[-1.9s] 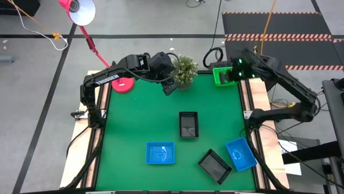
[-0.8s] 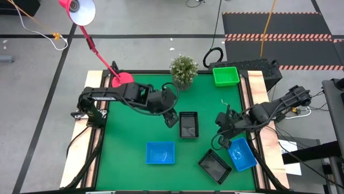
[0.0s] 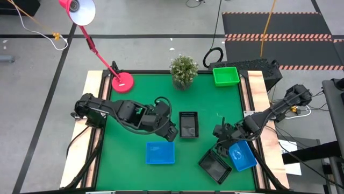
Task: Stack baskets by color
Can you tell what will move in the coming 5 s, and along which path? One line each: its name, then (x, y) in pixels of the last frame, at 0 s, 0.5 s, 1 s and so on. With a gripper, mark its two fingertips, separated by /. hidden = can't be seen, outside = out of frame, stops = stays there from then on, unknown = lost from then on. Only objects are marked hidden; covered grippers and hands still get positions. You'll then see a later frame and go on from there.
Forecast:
blue plastic basket: (241, 154) (241, 154) (241, 154) (241, 154) (242, 155) (243, 156) (243, 154) (242, 154) (238, 153) (234, 150) (233, 149)
blue plastic basket: (241, 155) (241, 155) (241, 155) (241, 155) (242, 155) (243, 156) (243, 155) (242, 154) (238, 154) (234, 151) (233, 149)
robot's right gripper: (215, 148)/(217, 143) (215, 149)/(217, 143) (216, 150)/(217, 144) (225, 148)/(228, 143) (229, 149)/(234, 144) (229, 153)/(234, 147) (228, 155)/(233, 150) (230, 152)/(232, 150) (228, 155)/(228, 154) (224, 151)/(224, 151) (224, 151)/(225, 151)

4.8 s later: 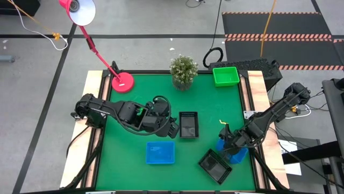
blue plastic basket: (232, 149) (234, 148) (235, 145) (232, 146) (230, 144) (228, 140) (228, 139) (225, 143) stops
blue plastic basket: (232, 150) (234, 148) (235, 146) (232, 147) (230, 145) (228, 141) (228, 140) (225, 143) stops
robot's left gripper: (171, 114)/(177, 119) (172, 112)/(177, 116) (174, 110)/(179, 115) (174, 110)/(179, 115) (174, 110)/(179, 115) (174, 110)/(179, 115) (175, 111)/(180, 116) (183, 120)/(188, 125) stops
robot's right gripper: (223, 151)/(224, 151) (225, 151)/(225, 151) (229, 146)/(229, 146) (225, 148)/(225, 148) (224, 145)/(224, 144) (223, 144)/(223, 143) (224, 143)/(224, 143) (221, 145)/(222, 143) (220, 151)/(220, 148) (221, 154)/(221, 151) (221, 154)/(221, 151)

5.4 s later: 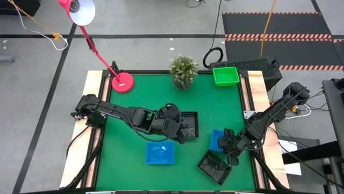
blue plastic basket: (225, 142) (224, 141) (223, 141) (222, 142) (219, 143) (213, 145) (209, 150) (209, 150) (209, 148) (205, 144) (191, 138)
blue plastic basket: (225, 142) (224, 142) (223, 142) (222, 143) (219, 145) (212, 151) (207, 160) stops
black mesh basket: (214, 168) (214, 168) (214, 168) (214, 168) (213, 169) (210, 174) (207, 182) stops
robot's left gripper: (183, 120)/(188, 125) (183, 120)/(188, 125) (183, 120)/(188, 125) (183, 120)/(188, 125) (183, 120)/(188, 125) (184, 118)/(189, 123) (193, 123)/(199, 132) (201, 134)/(204, 143) (205, 143)/(206, 148) (204, 146)/(204, 147) (183, 145)/(183, 145)
robot's right gripper: (221, 153)/(221, 151) (221, 153)/(221, 149) (221, 151)/(221, 151) (220, 153)/(220, 153) (218, 148)/(218, 148) (214, 143)/(214, 143) (214, 143)/(214, 143) (213, 143)/(213, 143) (212, 142)/(212, 142) (209, 144)/(209, 143) (212, 132)/(211, 129)

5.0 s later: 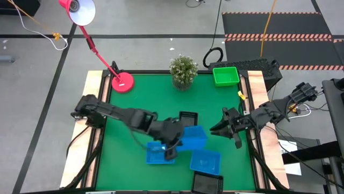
blue plastic basket: (191, 138) (170, 147) (165, 147) (161, 147) stops
robot's left gripper: (183, 145)/(183, 145) (163, 158)/(163, 159) (156, 160)/(156, 160) (155, 158)/(154, 158) (154, 157)/(154, 159) (153, 152)/(152, 162) (149, 142)/(150, 153) (150, 132)/(153, 141) (151, 129)/(155, 138) stops
robot's right gripper: (212, 132)/(211, 129) (211, 131)/(210, 128) (211, 132)/(211, 129) (209, 133)/(208, 131) (205, 132)/(205, 130) (202, 135)/(202, 133) (204, 144)/(205, 142) (214, 148)/(215, 145) (211, 153)/(212, 147) (217, 174)/(218, 168) (220, 179)/(220, 172)

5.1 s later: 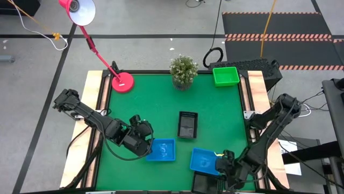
black mesh basket: (207, 184) (207, 183) (207, 184) (207, 183) (207, 183) (207, 183) (207, 183) (204, 174) (197, 152) (191, 130) (189, 121)
robot's right gripper: (219, 179)/(219, 172) (219, 180)/(219, 174) (221, 179)/(221, 173) (221, 182)/(222, 177) (219, 180)/(219, 176) (217, 181)/(217, 176) (218, 179)/(218, 175) (216, 177)/(216, 177) (213, 162)/(213, 162) (205, 136)/(205, 136) (202, 124)/(202, 124)

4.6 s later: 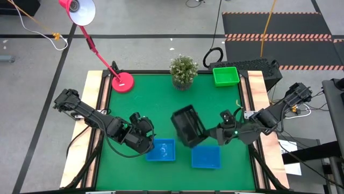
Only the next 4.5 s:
black mesh basket: (189, 126) (189, 120) (190, 114) (190, 108) (189, 113) (188, 119) (188, 122) stops
robot's right gripper: (204, 133)/(204, 133) (201, 121)/(201, 121) (195, 116)/(195, 116) (199, 118)/(199, 118) (197, 122)/(197, 122) (195, 128)/(195, 128) (196, 132)/(196, 132) (196, 131)/(197, 132) (195, 132)/(198, 133) (203, 142)/(206, 142)

